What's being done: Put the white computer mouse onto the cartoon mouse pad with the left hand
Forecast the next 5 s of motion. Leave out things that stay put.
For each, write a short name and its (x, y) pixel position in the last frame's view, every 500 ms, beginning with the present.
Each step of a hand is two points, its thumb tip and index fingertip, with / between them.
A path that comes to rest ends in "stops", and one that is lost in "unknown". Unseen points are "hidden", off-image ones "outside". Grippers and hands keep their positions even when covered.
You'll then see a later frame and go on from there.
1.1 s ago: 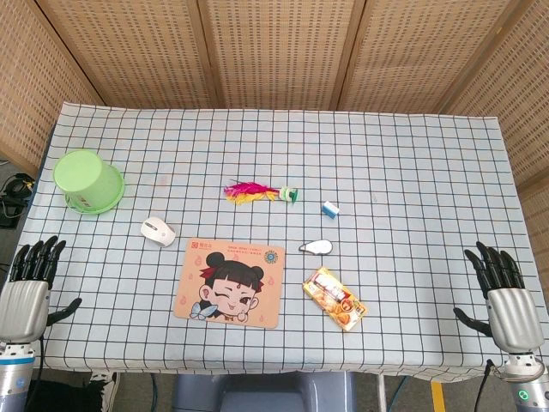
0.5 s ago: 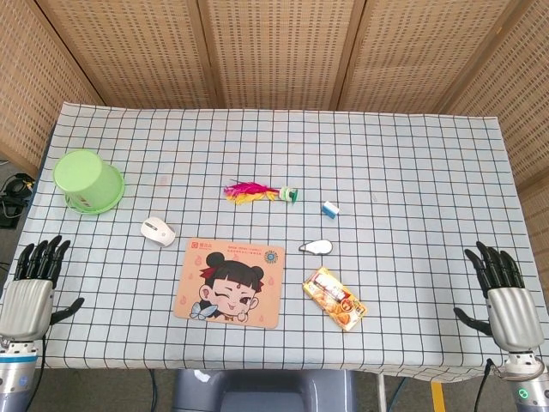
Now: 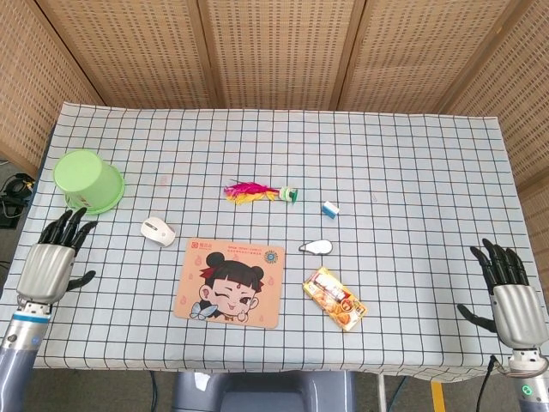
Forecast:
white computer mouse: (158, 231) (158, 231) (158, 231) (158, 231) (167, 227) (191, 241) (222, 265) (222, 276) (223, 278) (234, 275) (234, 275)
left hand: (93, 273)/(96, 223) (112, 254)/(125, 212) (134, 246)/(151, 208) (151, 245)/(168, 212) (163, 240)/(177, 214) (192, 252)/(204, 232) (230, 274)/(240, 262) (226, 285)/(240, 276) (226, 287)/(243, 280) (216, 285)/(248, 274) (199, 275)/(230, 251)
right hand: (459, 306)/(471, 248) (463, 304)/(476, 247) (466, 301)/(479, 245) (468, 300)/(481, 244) (468, 299)/(483, 243) (472, 297)/(489, 242) (478, 295)/(498, 239) (478, 295)/(498, 239) (478, 296)/(497, 239) (477, 296)/(495, 241) (474, 298)/(491, 243)

